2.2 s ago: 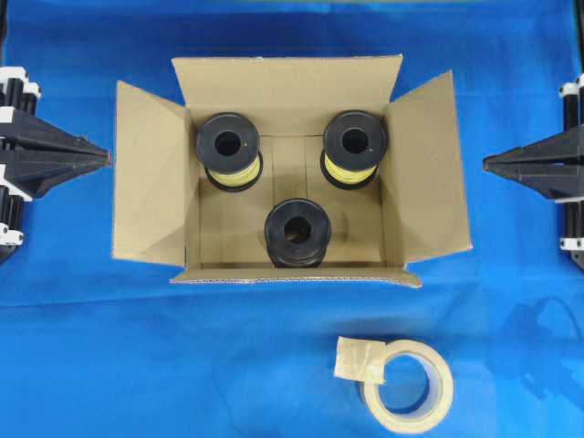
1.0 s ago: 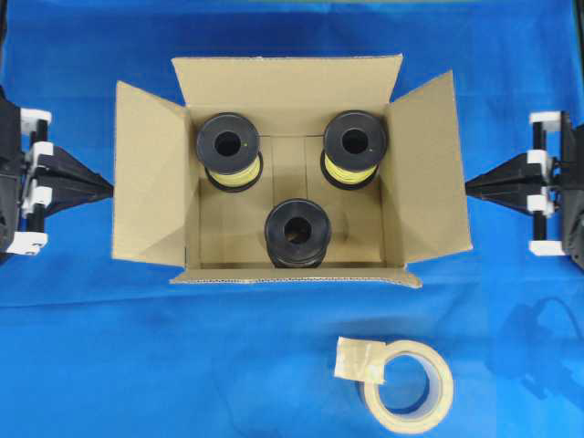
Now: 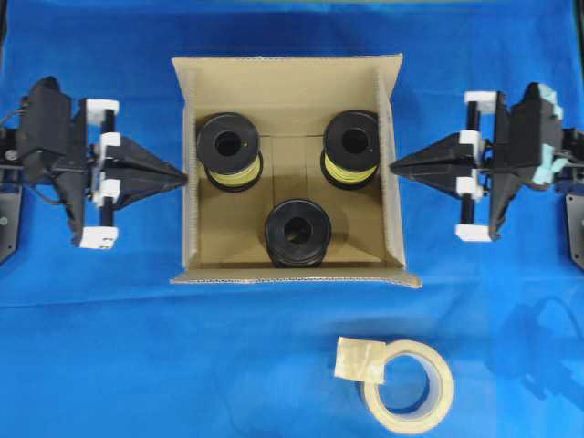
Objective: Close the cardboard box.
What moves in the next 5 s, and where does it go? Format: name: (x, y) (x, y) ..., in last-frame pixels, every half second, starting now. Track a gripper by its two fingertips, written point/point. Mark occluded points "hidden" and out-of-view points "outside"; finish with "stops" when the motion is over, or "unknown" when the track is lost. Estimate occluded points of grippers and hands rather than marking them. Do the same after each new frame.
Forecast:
cardboard box: (292, 172) (292, 172) (292, 172) (292, 166) (292, 156) (292, 152) stops
robot's left gripper: (181, 177)/(181, 181) (226, 157)/(227, 161) (243, 169)/(243, 173) (273, 147)/(273, 150) (321, 89)/(322, 92) (327, 96)/(328, 100) stops
robot's right gripper: (397, 171)/(397, 164) (355, 167)/(356, 160) (338, 186)/(339, 180) (336, 187)/(337, 181) (335, 192)/(336, 185) (335, 192)/(336, 185) (334, 192)/(334, 185) (345, 185)/(346, 178) (400, 282)/(397, 273) (390, 358)/(386, 349) (383, 308)/(380, 300)

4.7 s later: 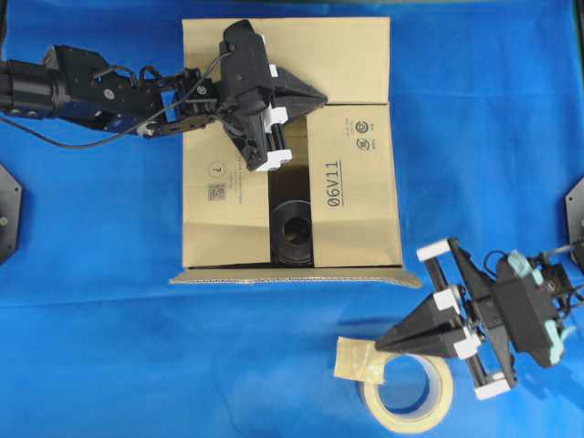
cardboard box: (292, 152) (291, 151) (291, 151) (291, 151) (291, 151) (291, 151) (291, 151) (291, 156) (293, 183) (293, 192) (293, 192)
robot's left gripper: (323, 99)/(324, 102) (324, 100)/(324, 103) (324, 101)/(324, 105) (323, 108)/(324, 111) (311, 69)/(312, 73) outside (280, 0)/(282, 3) (282, 9)/(283, 13) (264, 68)/(265, 71) (239, 131)/(240, 135) (222, 157)/(222, 161)
robot's right gripper: (385, 353)/(382, 345) (385, 260)/(384, 252) (373, 216)/(374, 209) (366, 217)/(367, 210) (365, 216)/(365, 209) (364, 215)/(364, 209) (364, 215)/(364, 209) (362, 214)/(363, 207) (362, 212)/(362, 205) (361, 211)/(362, 204) (361, 205)/(361, 198)

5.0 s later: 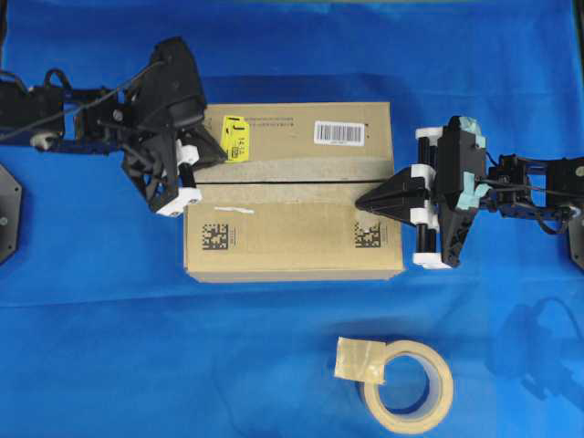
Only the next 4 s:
robot's left gripper: (222, 157)/(222, 161) (220, 161)/(221, 164) (223, 159)/(224, 163) (217, 160)/(218, 164) (215, 185)/(215, 188) stops
robot's right gripper: (361, 205)/(361, 198) (360, 184)/(361, 177) stops

